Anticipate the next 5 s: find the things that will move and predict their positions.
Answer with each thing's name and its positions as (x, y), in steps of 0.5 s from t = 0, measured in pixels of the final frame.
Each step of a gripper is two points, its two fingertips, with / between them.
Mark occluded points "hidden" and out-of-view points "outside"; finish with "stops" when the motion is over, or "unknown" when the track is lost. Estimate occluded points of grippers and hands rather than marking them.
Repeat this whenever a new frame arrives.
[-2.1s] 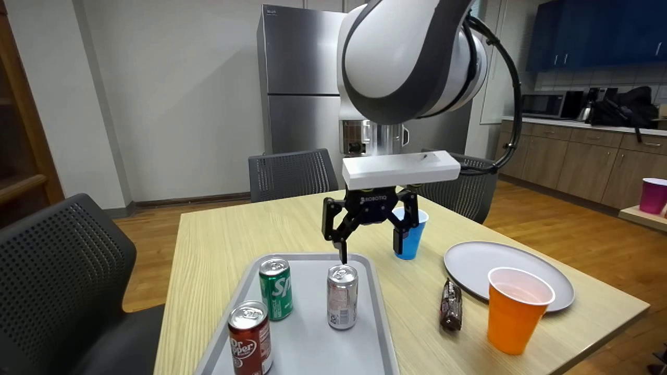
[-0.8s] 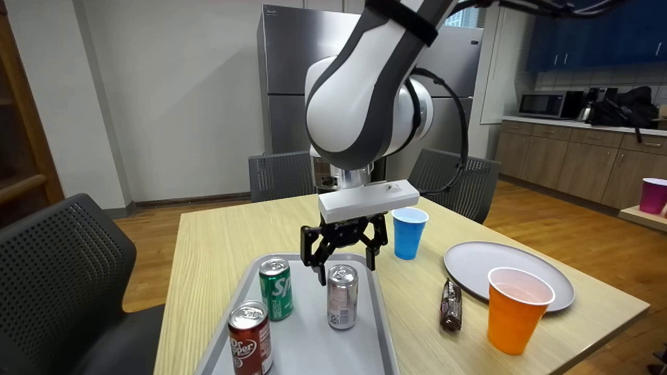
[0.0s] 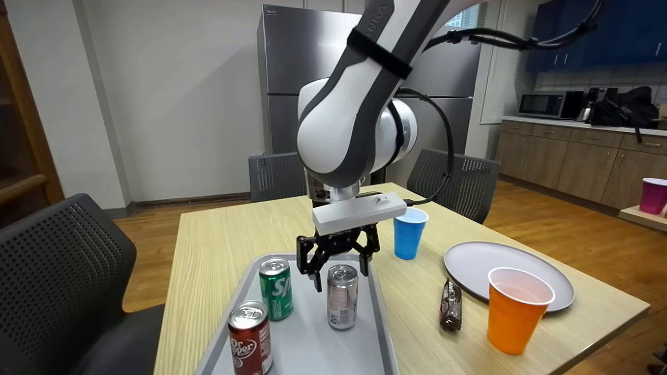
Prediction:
silver soda can: (342, 297) (342, 297) (342, 297) (341, 298) (343, 293) (352, 279) (381, 263) (421, 255) (461, 250) (488, 244) (493, 238)
gripper: (362, 274)/(321, 290) (360, 276)/(319, 292) (359, 277)/(318, 294) (353, 284)/(326, 296) (354, 283)/(327, 294) (364, 267)/(337, 277) (392, 251)/(366, 259) (434, 245)/(409, 250) (478, 242)/(454, 246) (504, 237)/(479, 239) (507, 230)/(483, 231)

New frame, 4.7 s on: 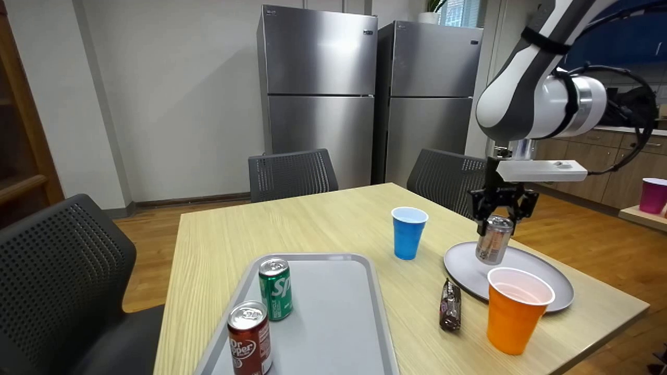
gripper: (508, 234)/(483, 235) (506, 230)/(482, 230) (501, 232)/(478, 232) (502, 230)/(473, 230) (499, 213)/(466, 214) (479, 205)/(445, 206) (437, 204)/(403, 207) (398, 206)/(363, 211) (360, 211)/(322, 218) (324, 222)/(284, 230) (299, 235)/(258, 247)

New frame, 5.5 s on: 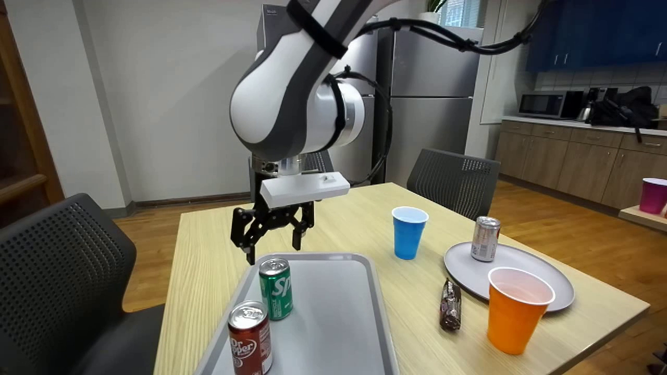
green Sprite can: (276, 290) (276, 290) (276, 290) (276, 290) (275, 290) (274, 284) (285, 266) (320, 248) (365, 241) (405, 240) (442, 241)
gripper: (294, 248)/(253, 263) (294, 260)/(255, 278) (294, 267)/(254, 285) (293, 268)/(253, 287) (289, 272)/(256, 288) (285, 273)/(260, 286) (293, 252)/(268, 263) (328, 234)/(305, 244) (376, 229)/(354, 237) (417, 228)/(395, 236) (458, 230)/(436, 237)

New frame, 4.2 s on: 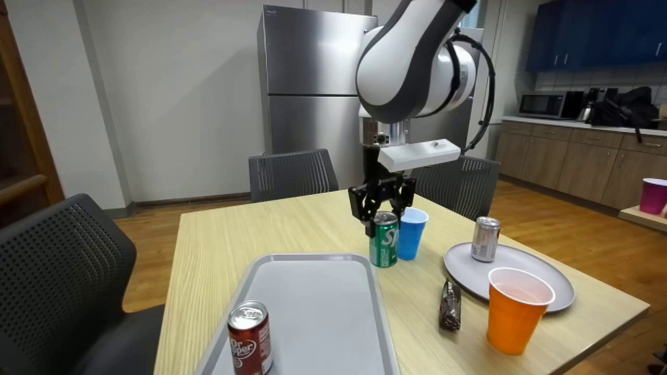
green Sprite can: (384, 240) (420, 241) (457, 242) (492, 243) (515, 245) (532, 252) (532, 256) stops
gripper: (393, 228)/(371, 236) (433, 229)/(411, 237) (473, 230)/(451, 236) (503, 232)/(480, 237) (528, 235)/(502, 238) (547, 243)/(519, 244) (547, 249)/(519, 249) (548, 251)/(519, 250) (551, 247)/(514, 245) (544, 225)/(504, 224) (515, 209)/(478, 210)

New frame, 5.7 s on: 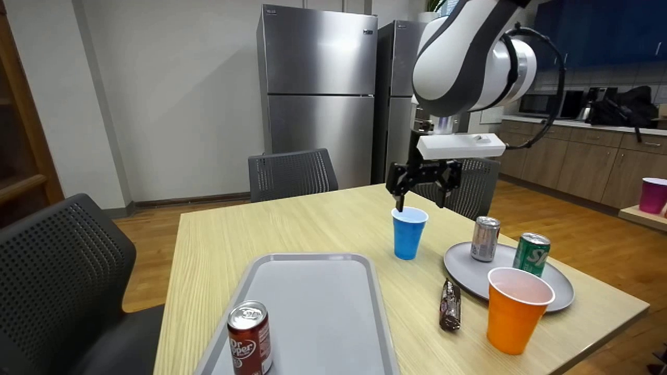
gripper: (438, 206)/(402, 211) (384, 208)/(346, 216) (333, 221)/(292, 233) (286, 239)/(241, 258) (264, 263)/(217, 292) (265, 290)/(221, 326) (270, 306)/(226, 344) (267, 316)/(224, 355) (267, 317)/(223, 356) (264, 319)/(225, 352) (261, 320)/(233, 344)

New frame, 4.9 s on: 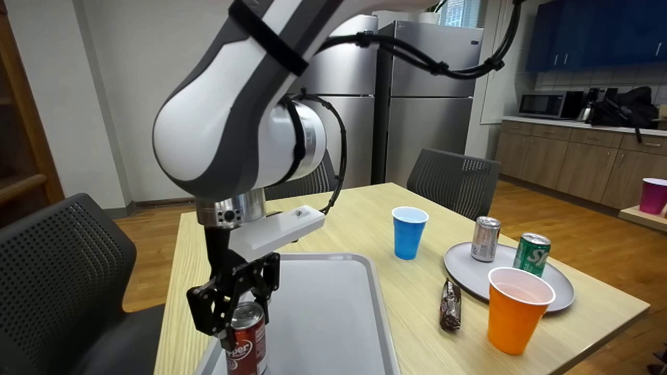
red Dr Pepper can: (246, 343) (262, 306) (289, 272) (335, 254) (381, 246) (417, 245) (452, 245) (481, 245) (498, 245) (496, 251) (495, 255)
gripper: (260, 323)/(232, 348) (267, 294)/(240, 315) (300, 257)/(277, 273) (346, 241)/(326, 253) (392, 235)/(373, 245) (432, 233)/(413, 241) (466, 234)/(446, 242) (495, 236)/(474, 242) (512, 236)/(490, 242) (513, 245)/(490, 250) (506, 249)/(483, 254)

